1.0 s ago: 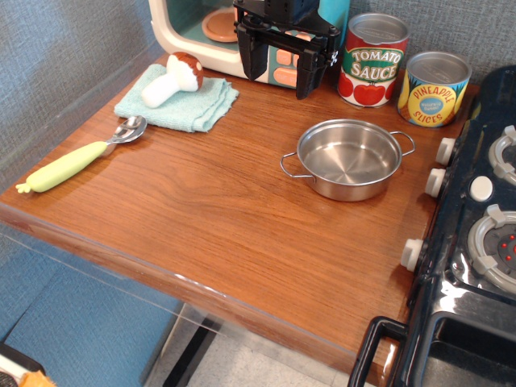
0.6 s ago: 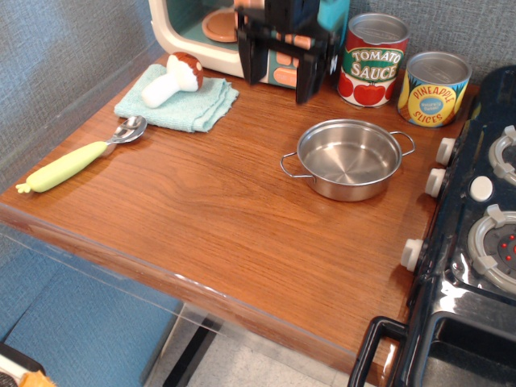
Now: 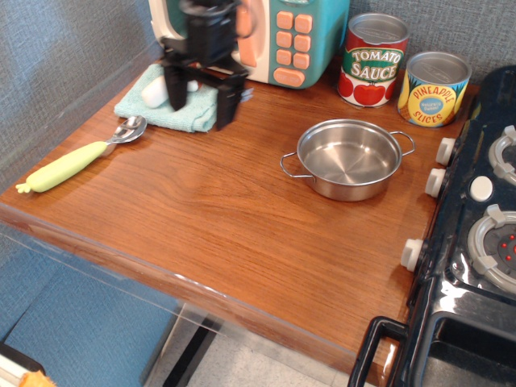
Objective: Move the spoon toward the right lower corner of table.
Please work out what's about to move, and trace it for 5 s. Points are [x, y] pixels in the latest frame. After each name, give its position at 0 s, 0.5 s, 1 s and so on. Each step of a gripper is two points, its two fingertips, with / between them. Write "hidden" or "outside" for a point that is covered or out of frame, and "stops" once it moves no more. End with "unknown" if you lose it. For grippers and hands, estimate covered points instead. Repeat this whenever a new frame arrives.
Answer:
spoon with yellow-green handle: [82, 157] [82, 157] [82, 157] [79, 156] [77, 155] [78, 155] [79, 157] [175, 129] [266, 202] [287, 260] [303, 263]
black robot gripper: [177, 109]/[223, 128] [85, 130]/[128, 150] [44, 149]/[88, 168] [52, 164]/[75, 174] [51, 168]/[79, 178] [39, 170]/[80, 182] [51, 171]/[77, 183] [139, 150]/[167, 163] [227, 222]/[256, 236] [250, 284]/[280, 302] [267, 285]/[298, 303]

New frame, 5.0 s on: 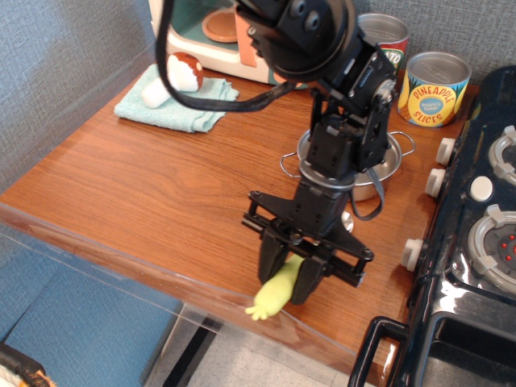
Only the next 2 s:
spoon with yellow-green handle: [303, 263] [329, 245] stops
black robot gripper: [267, 285]/[298, 303] [291, 263]/[327, 283] [282, 255]/[335, 285] [259, 233]/[315, 263] [236, 210]/[294, 241]

